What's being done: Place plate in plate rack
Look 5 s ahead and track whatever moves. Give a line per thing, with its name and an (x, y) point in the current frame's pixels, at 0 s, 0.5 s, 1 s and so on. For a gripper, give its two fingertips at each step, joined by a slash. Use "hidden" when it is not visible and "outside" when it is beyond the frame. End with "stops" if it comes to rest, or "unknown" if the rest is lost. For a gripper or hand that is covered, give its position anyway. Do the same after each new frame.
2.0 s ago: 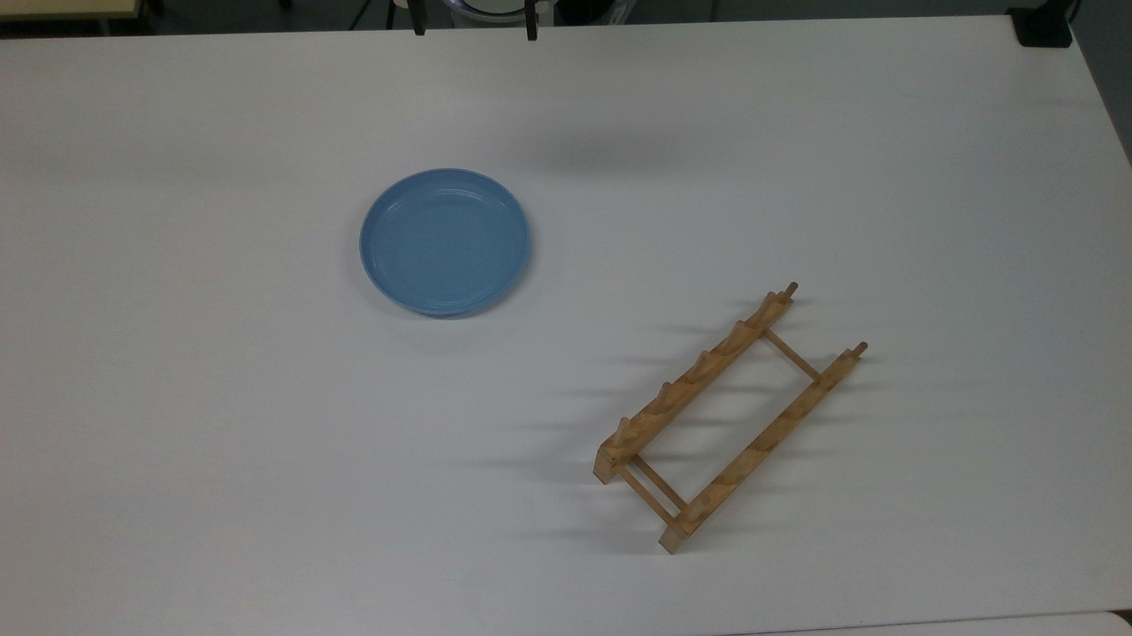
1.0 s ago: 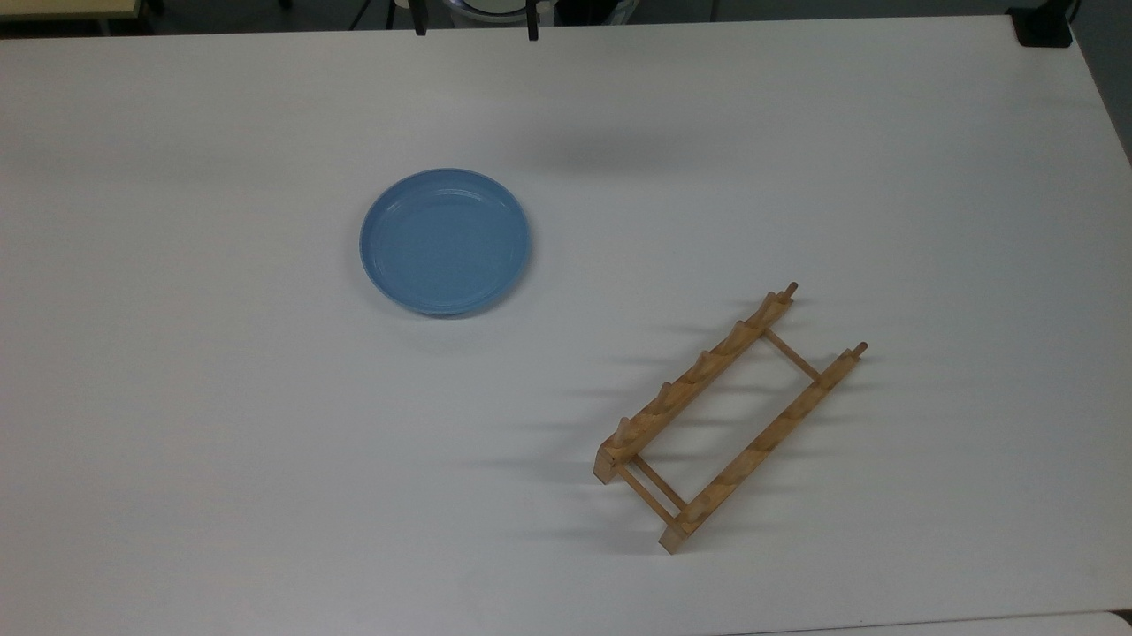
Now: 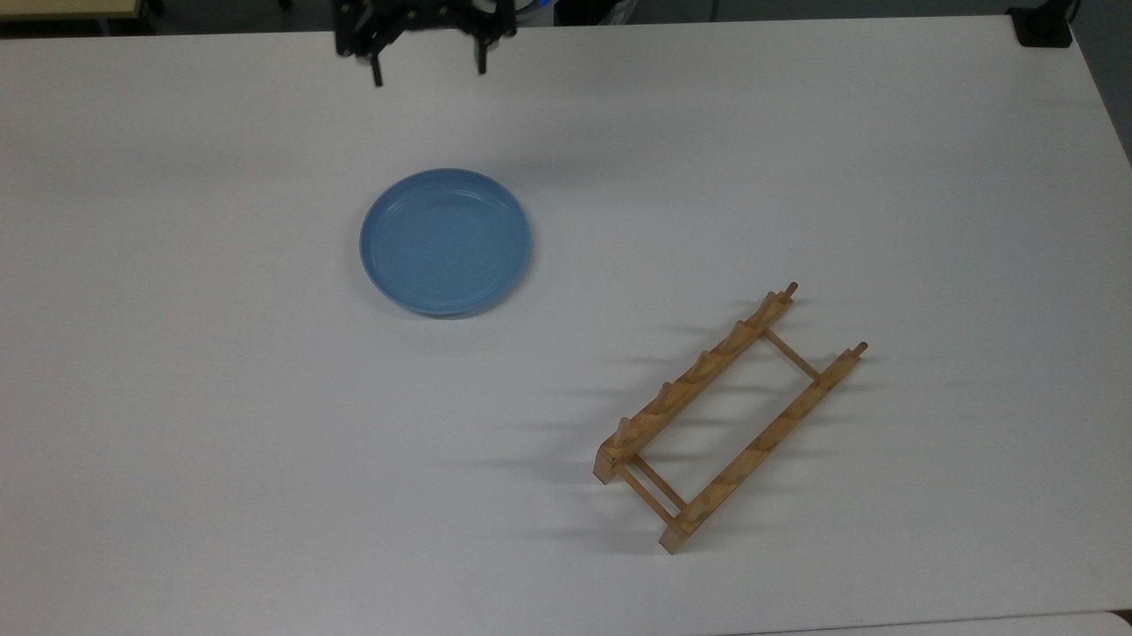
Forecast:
blue plate: (444, 242) (444, 242) (444, 242) (444, 242) (444, 243) (447, 261) (435, 265) (478, 221) (582, 179) (669, 209) (761, 269)
gripper: (381, 82)/(474, 74) (322, 144)/(408, 141) (303, 196)/(381, 196) (320, 237)/(389, 245) (355, 248)/(380, 252) (367, 252)/(374, 253) (343, 242)/(347, 243) (360, 192)/(365, 192) (454, 126)/(460, 126) (553, 122)/(559, 124) (682, 204)/(687, 207)

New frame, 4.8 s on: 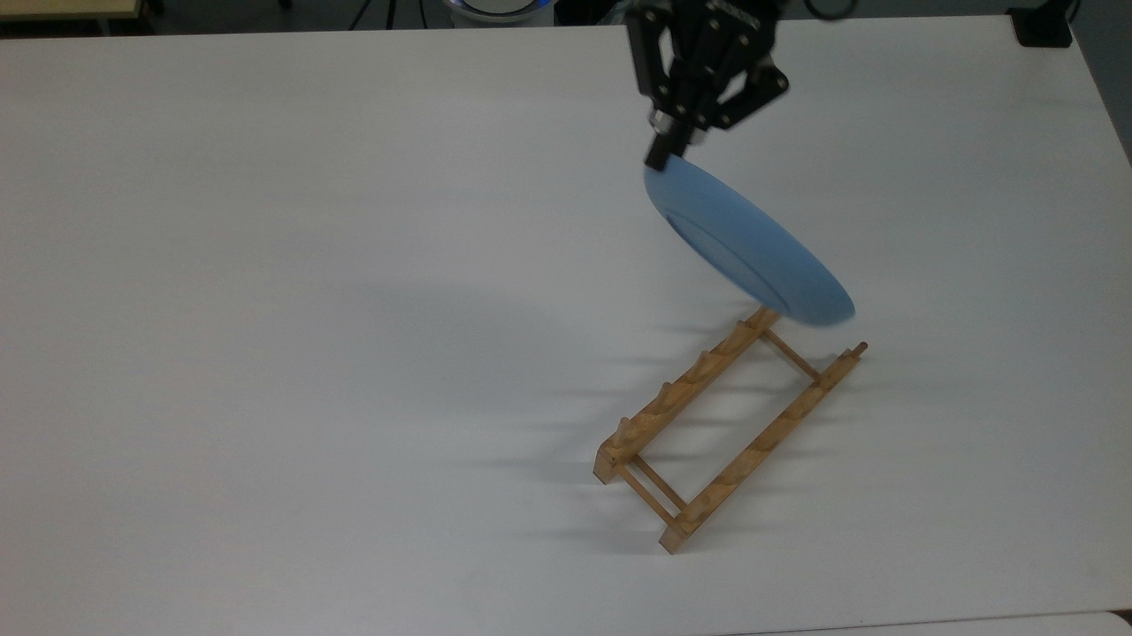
blue plate: (748, 240) (785, 320) (799, 344) (806, 356) (811, 360) (804, 363) (796, 364) (786, 364) (771, 364) (761, 364) (757, 364)
gripper: (651, 163)/(656, 165) (701, 255)/(705, 257) (722, 280)/(726, 283) (722, 297)/(727, 299) (726, 296)/(731, 298) (723, 294)/(727, 296) (713, 298)/(717, 300) (709, 304)/(713, 306) (701, 310)/(705, 312) (678, 307)/(706, 322) (663, 261)/(748, 303)

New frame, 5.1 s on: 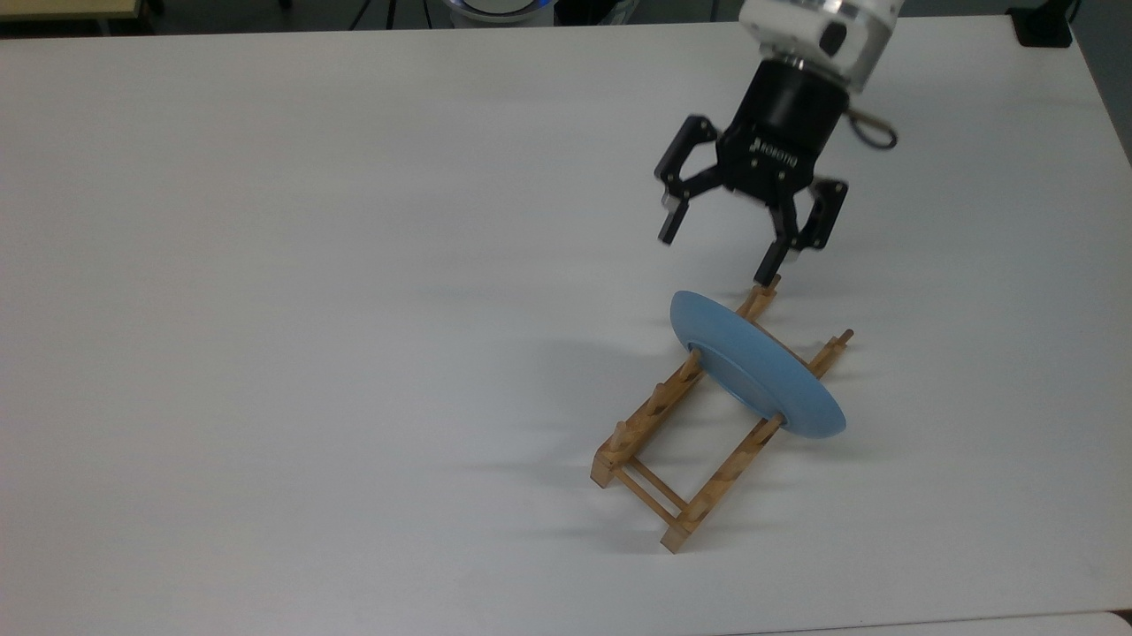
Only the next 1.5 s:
gripper: (666, 244)/(756, 285) (628, 135)/(720, 182) (540, 36)/(612, 85) (431, 3)/(515, 35)

